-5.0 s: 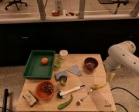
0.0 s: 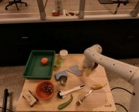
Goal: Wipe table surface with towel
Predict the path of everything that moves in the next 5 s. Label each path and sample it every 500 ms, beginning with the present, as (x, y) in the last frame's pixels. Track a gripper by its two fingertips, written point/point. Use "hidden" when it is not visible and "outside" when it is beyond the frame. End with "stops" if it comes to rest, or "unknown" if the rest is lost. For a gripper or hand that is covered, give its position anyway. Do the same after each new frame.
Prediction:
robot's right gripper: (87, 76)/(84, 64) (87, 76)/(84, 63) (86, 74)/(83, 61) (83, 74)/(79, 61) (82, 74)/(77, 62) (80, 76)/(75, 64) (78, 77)/(74, 66) (78, 78)/(73, 67) (77, 78)/(74, 69) (76, 74)/(75, 72) (76, 73)/(75, 73)

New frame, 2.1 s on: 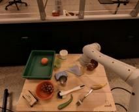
gray-blue triangular towel: (75, 70) (75, 70) (75, 70) (75, 70) (75, 70) (74, 71) (76, 72) (78, 72) (78, 71) (77, 70) (74, 71)
robot's right gripper: (81, 75)/(77, 62) (79, 76)/(75, 64) (78, 77)/(74, 66) (78, 78)/(73, 68) (77, 77)/(74, 70) (76, 73)/(75, 72) (76, 73)/(76, 73) (78, 73)/(77, 72) (79, 71)/(79, 70) (77, 69)/(77, 69) (75, 71)/(75, 70)

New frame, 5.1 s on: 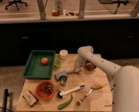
gray-blue triangular towel: (74, 71) (77, 71) (78, 70) (78, 70) (78, 71) (79, 72) (77, 70) (74, 70) (76, 71) (78, 72) (77, 69)
robot's right gripper: (75, 72)/(75, 71) (79, 72)/(78, 72) (79, 69)/(79, 69) (76, 69)/(76, 68) (75, 72)/(74, 71) (79, 73)/(79, 72) (78, 69)/(78, 69) (74, 69)/(74, 69) (75, 73)/(75, 72) (79, 72)/(78, 72) (77, 69)/(77, 68)

